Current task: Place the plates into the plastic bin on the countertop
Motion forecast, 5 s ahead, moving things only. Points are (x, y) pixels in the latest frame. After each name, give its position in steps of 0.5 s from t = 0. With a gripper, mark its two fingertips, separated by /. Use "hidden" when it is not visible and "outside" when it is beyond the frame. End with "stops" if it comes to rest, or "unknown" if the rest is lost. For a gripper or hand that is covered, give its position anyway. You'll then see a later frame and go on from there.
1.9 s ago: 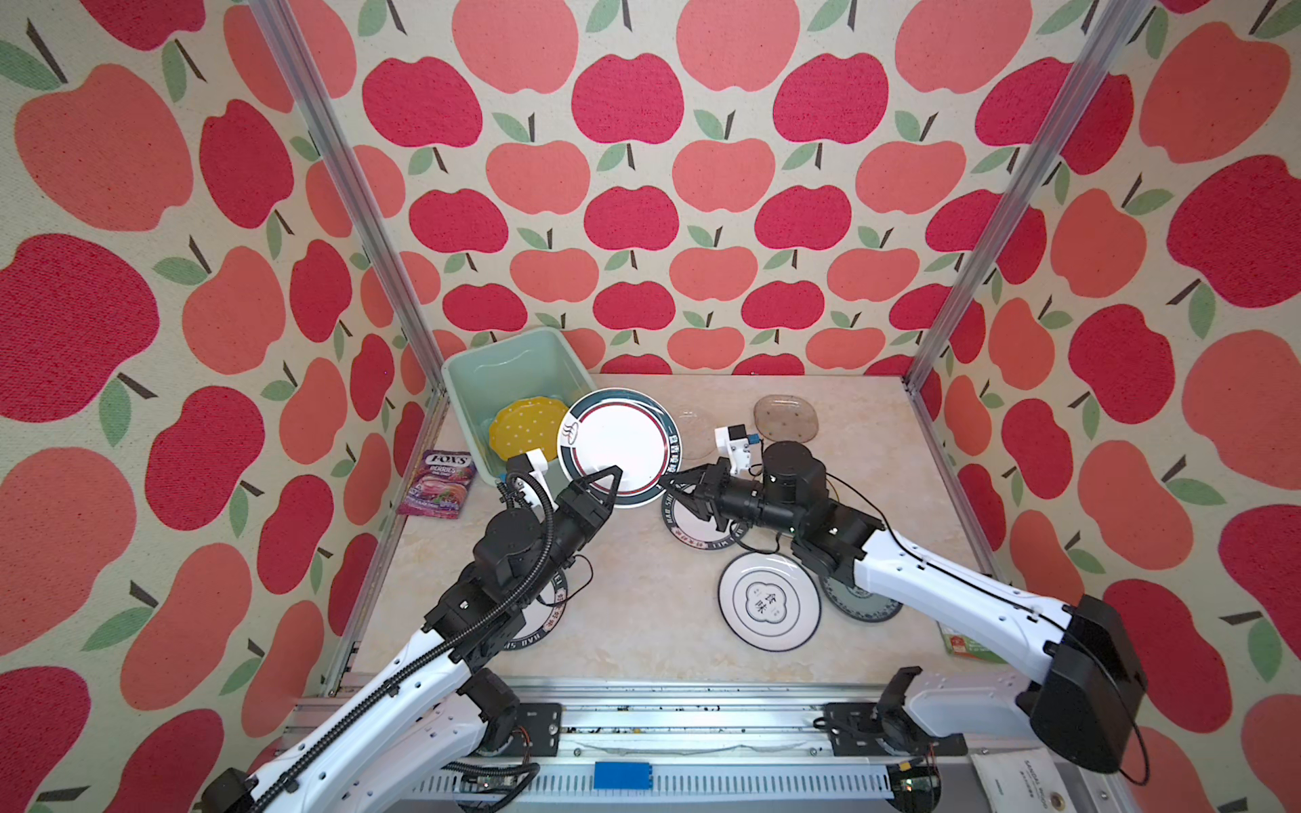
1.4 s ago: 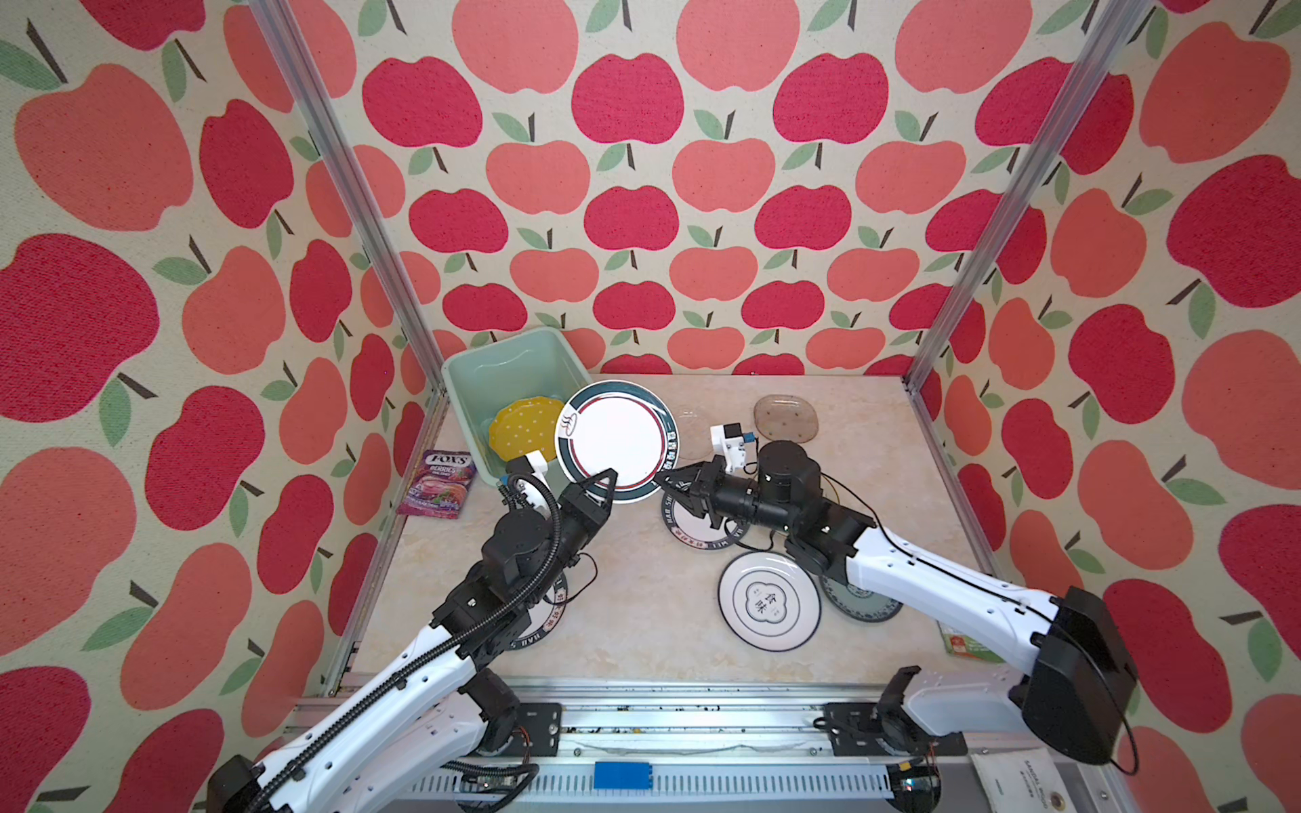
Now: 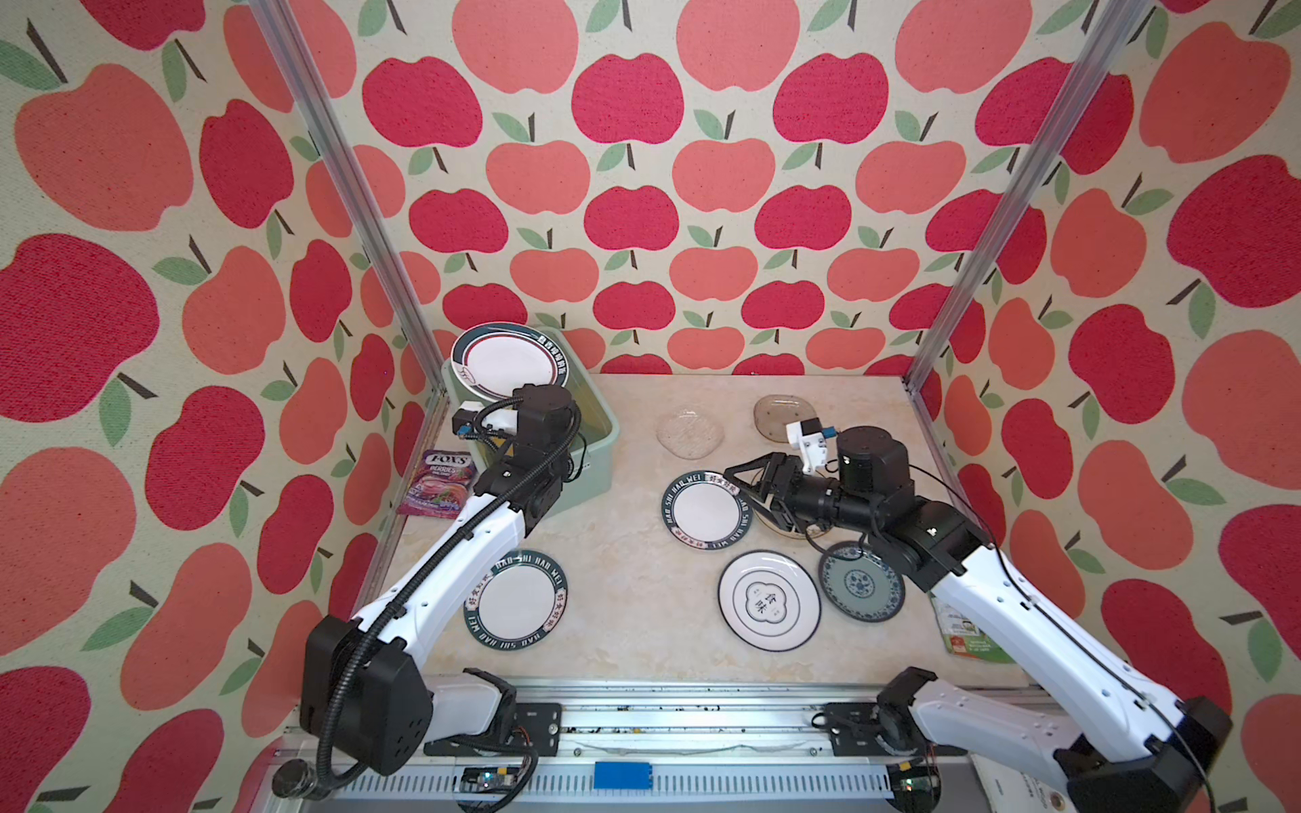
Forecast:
white plate with green and red rim: (510, 364) (523, 386) (526, 394) (523, 398) (526, 411) (535, 422) stops
robot's left gripper: (528, 390)/(528, 386) (544, 411)/(543, 407) (548, 410)/(546, 407) (542, 411)/(540, 408) (542, 416)/(539, 407) (544, 432)/(540, 418) (545, 446)/(538, 424) (547, 457)/(536, 422) (549, 439)/(541, 394) (540, 408)/(555, 360) (471, 450)/(505, 414)
robot's right gripper: (726, 473)/(739, 492) (750, 473)/(762, 495) (756, 475)/(768, 498) (754, 480)/(766, 502) (755, 477)/(766, 500) (758, 472)/(767, 495) (760, 470)/(769, 492) (761, 468)/(769, 491) (765, 467)/(773, 492) (767, 481)/(780, 506) (759, 497)/(773, 519)

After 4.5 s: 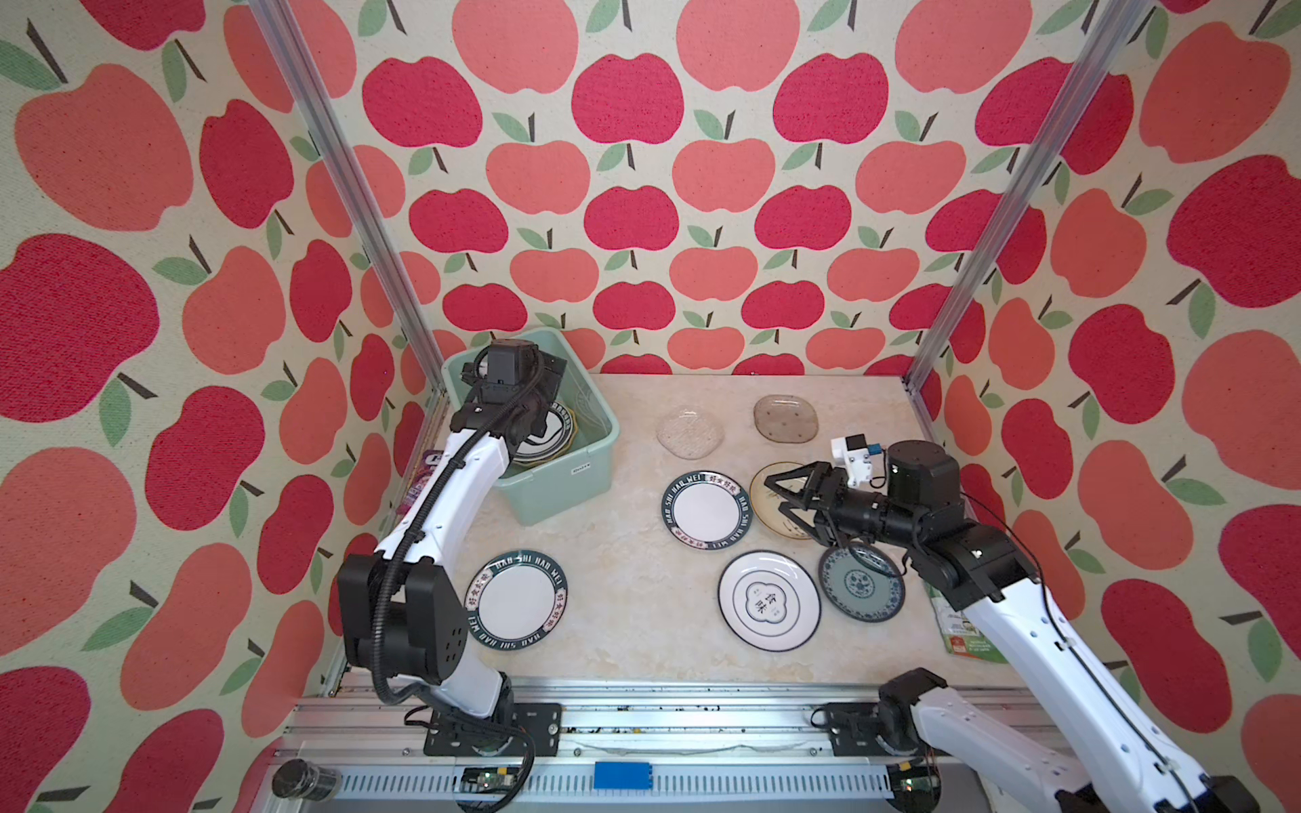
white plate with green and red rim: (533, 429) (531, 429) (531, 429) (533, 433) (547, 448) (572, 473) (579, 487) (591, 492) stops
green plastic bin: (531, 425) (531, 425) (531, 425) (535, 428) (551, 443) (577, 471) (585, 486) (600, 494) stops
yellow plate: (533, 431) (533, 431) (533, 431) (535, 437) (549, 454) (574, 479) (581, 495) (594, 500) stops
robot's left gripper: (540, 408)/(554, 360) (471, 450)/(505, 414) (476, 481)/(499, 454) (497, 477)/(505, 470) (520, 498)/(527, 491) (533, 536)/(541, 529) (546, 558)/(554, 551) (557, 573)/(570, 562) (502, 552)/(537, 520) (440, 614)/(465, 568) (440, 612)/(462, 565)
robot's right gripper: (767, 481)/(780, 506) (759, 497)/(773, 519) (756, 507)/(770, 528) (757, 512)/(771, 533) (760, 514)/(773, 534) (764, 514)/(776, 535) (766, 520)/(778, 540) (761, 521)/(773, 541) (748, 514)/(765, 531) (734, 498)/(753, 505) (738, 497)/(755, 504)

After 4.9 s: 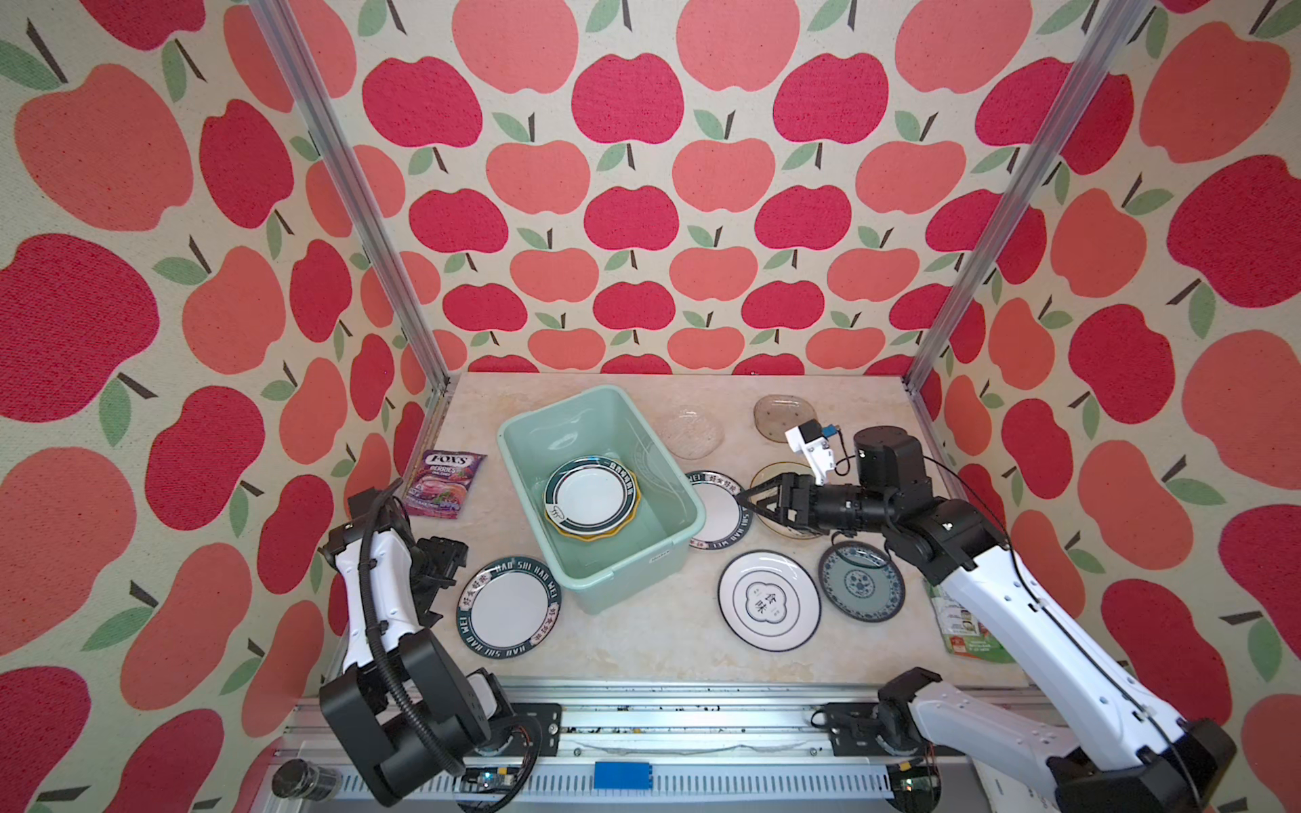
white plate with lettered green rim: (508, 608) (508, 608) (518, 604) (524, 601) stops
robot's left gripper: (440, 615)/(462, 567) (444, 618)/(469, 568) (470, 621)/(497, 573) (480, 616)/(503, 579) (482, 598)/(494, 577) (485, 584)/(494, 569) (486, 581)/(494, 565) (489, 577)/(497, 561) (485, 586)/(501, 554) (466, 578)/(491, 537) (474, 569)/(502, 532)
robot's right gripper: (739, 499)/(757, 506) (734, 491)/(750, 500) (741, 478)/(755, 488) (749, 481)/(762, 490) (748, 482)/(761, 492) (748, 482)/(760, 493) (762, 521)/(770, 539) (702, 602)/(719, 621) (632, 640)/(650, 663) (549, 662)/(571, 685) (538, 655)/(558, 678)

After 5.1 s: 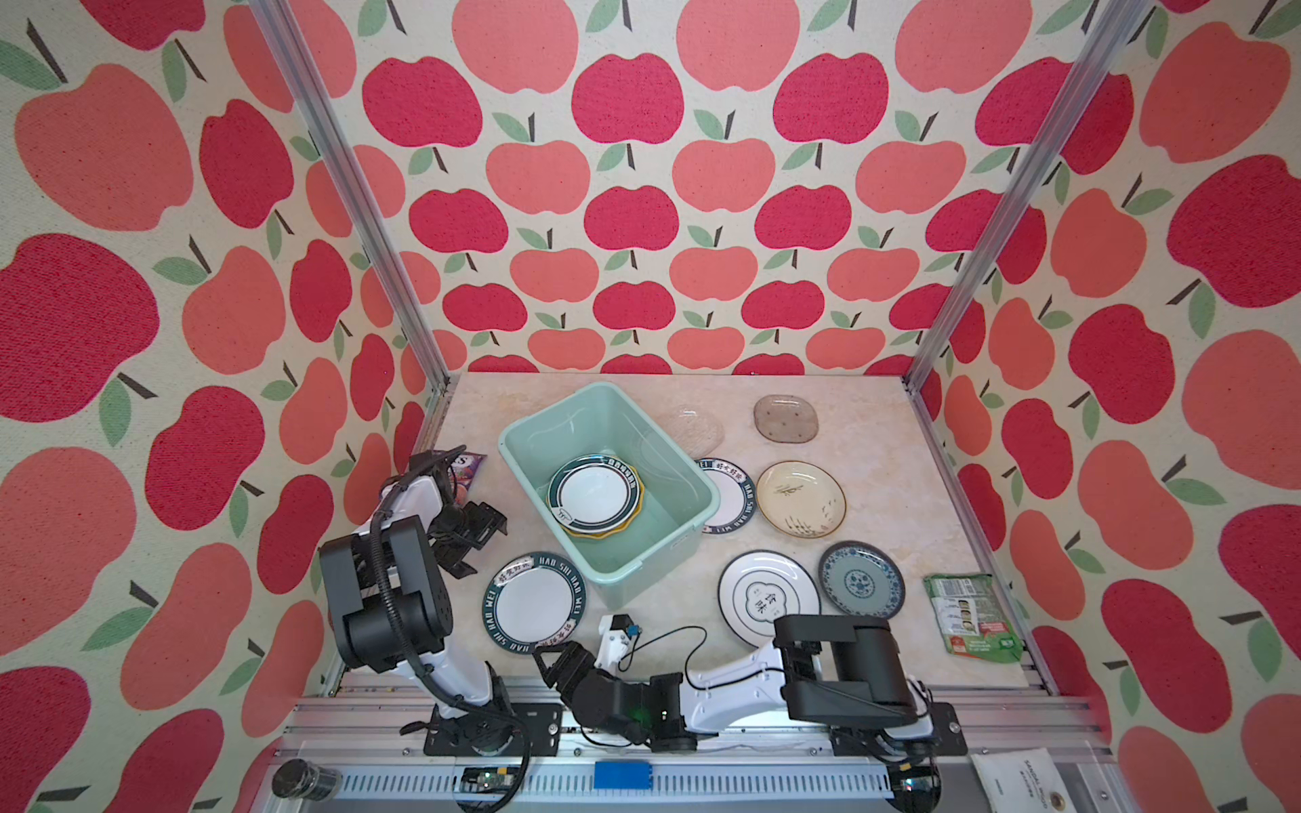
white plate with lettered green rim: (533, 602) (533, 602) (533, 600) (531, 597) (527, 597) (510, 593) (501, 591) (509, 596) (521, 604) (533, 610) (542, 607)
robot's left gripper: (476, 570)/(505, 534) (482, 570)/(511, 536) (488, 575)/(514, 547) (489, 576)/(511, 551) (486, 577)/(511, 548) (457, 571)/(483, 528) (449, 559)/(475, 512) (457, 542)/(478, 491) stops
robot's right gripper: (536, 650)/(555, 672) (535, 632)/(550, 651) (539, 629)/(550, 644) (543, 637)/(546, 641) (545, 639)/(546, 640) (540, 638)/(542, 639) (535, 627)/(536, 627) (547, 614)/(549, 614) (559, 626)/(561, 626) (564, 648)/(566, 648) (581, 646)/(583, 646)

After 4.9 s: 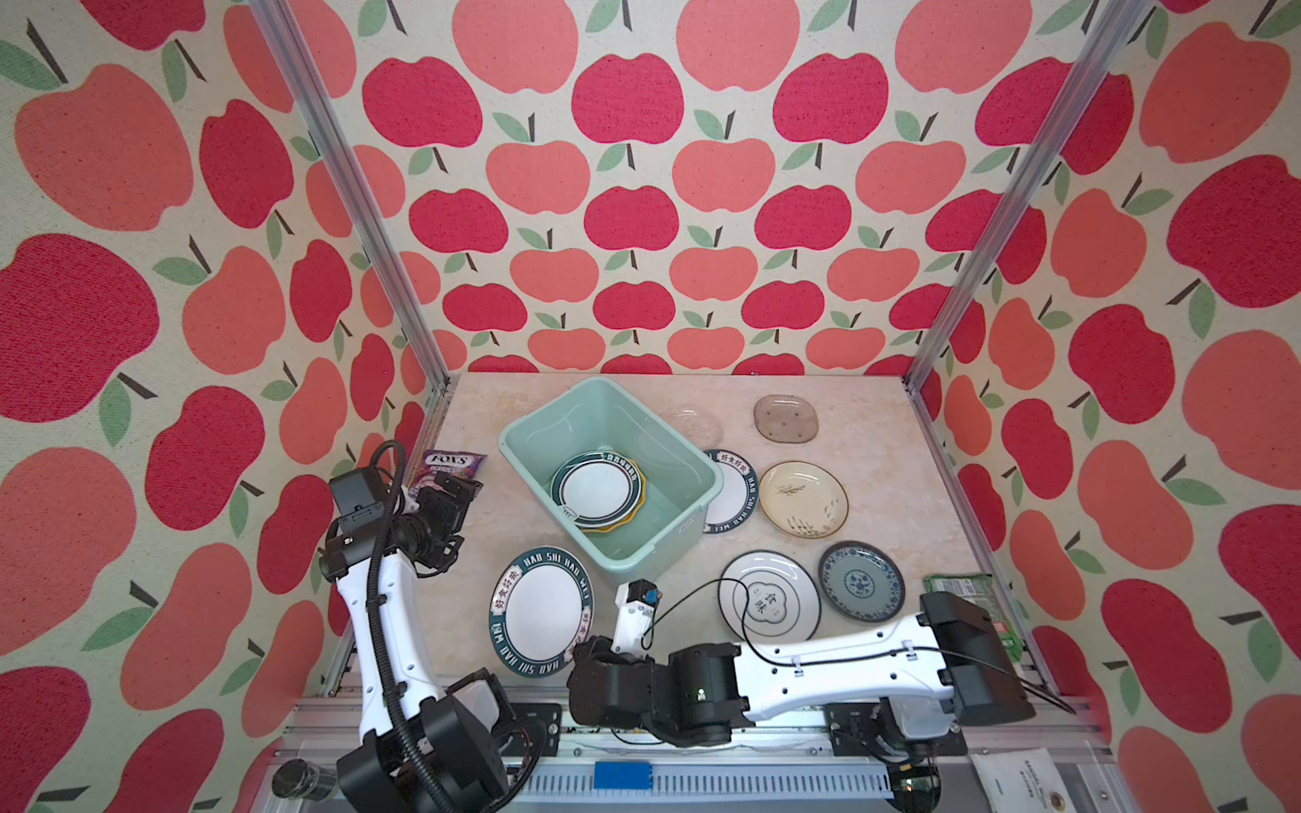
white plate with green and red rim: (596, 488) (596, 488) (596, 488) (596, 488) (596, 489) (593, 494) (584, 506) (572, 517) stops
green plastic bin: (612, 484) (612, 484) (612, 484) (612, 484) (612, 485) (609, 491) (598, 505) (588, 518) stops
yellow plate: (602, 494) (602, 494) (602, 494) (602, 494) (602, 495) (598, 500) (588, 513) (578, 525) stops
white plate with lettered green rim: (541, 612) (549, 589) (596, 524) (680, 455) (673, 459) (666, 473) (656, 481) (634, 493) (606, 495) (583, 505) (575, 514)
robot's left gripper: (461, 536)/(479, 485) (470, 523)/(486, 472) (484, 495)/(502, 445) (536, 504)/(558, 466) (549, 525)/(572, 499) (556, 520)/(561, 515) (537, 534)/(543, 529) (523, 546)/(529, 541) (500, 546)/(531, 522) (489, 522)/(520, 490) (498, 513)/(531, 481)
robot's right gripper: (576, 648)/(578, 649) (590, 627)/(592, 627) (638, 563)/(640, 563) (729, 490)/(731, 491) (716, 492)/(718, 492) (714, 494)/(716, 494) (709, 498)/(710, 498) (683, 506)/(685, 506) (651, 499)/(652, 499) (616, 494)/(618, 495) (618, 506)/(620, 506)

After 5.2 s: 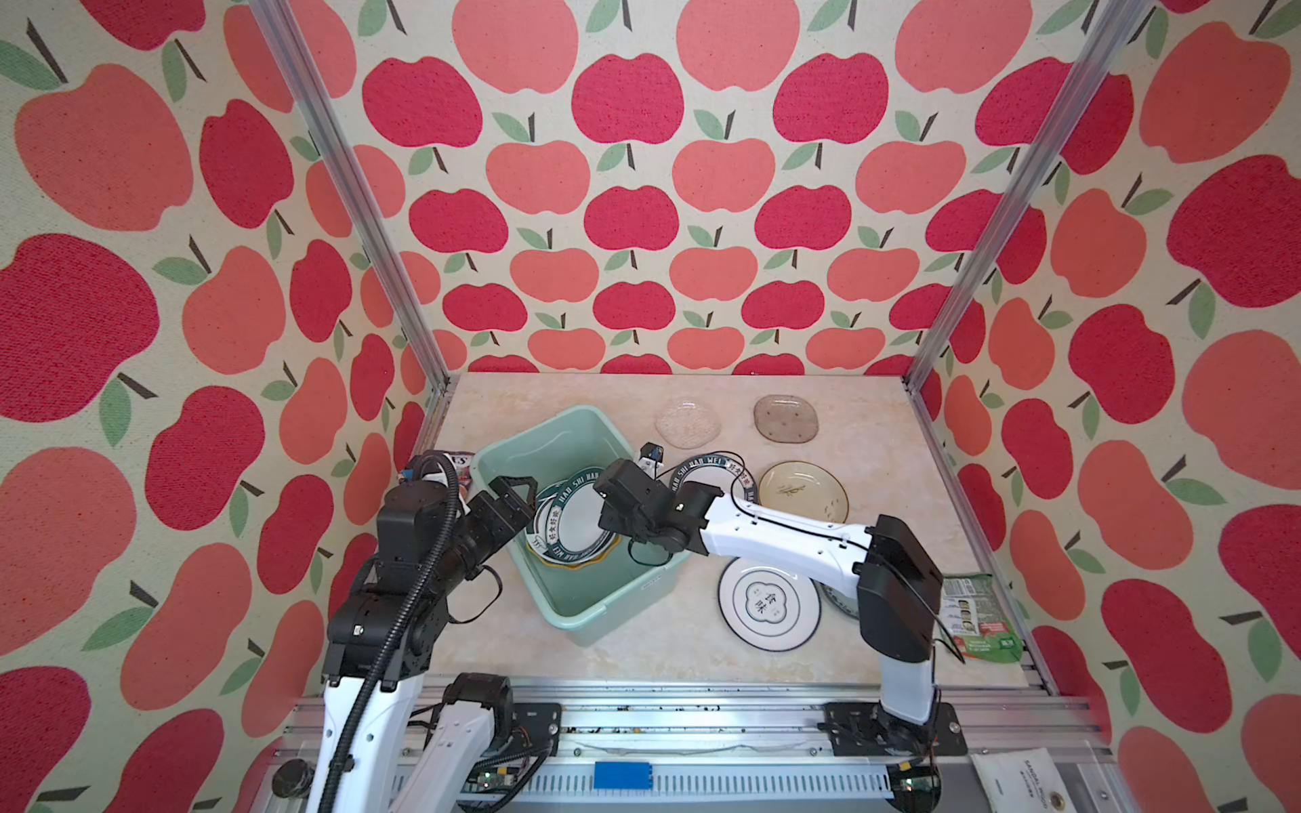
robot's left gripper: (500, 513)/(534, 481) (500, 512)/(535, 481) (500, 512)/(535, 481) (501, 516)/(537, 485) (497, 517)/(533, 487) (490, 516)/(531, 485) (488, 480)/(538, 461) (547, 484)/(597, 481) (693, 521)/(751, 547) (718, 541)/(778, 567) (722, 538)/(782, 563)
robot's right gripper: (615, 510)/(616, 510) (603, 508)/(606, 509) (596, 502)/(607, 506) (586, 498)/(601, 503) (585, 532)/(611, 539) (583, 519)/(612, 526) (579, 471)/(609, 470) (738, 513)/(764, 516) (810, 590)/(838, 605) (808, 624)/(832, 645) (806, 631)/(820, 649)

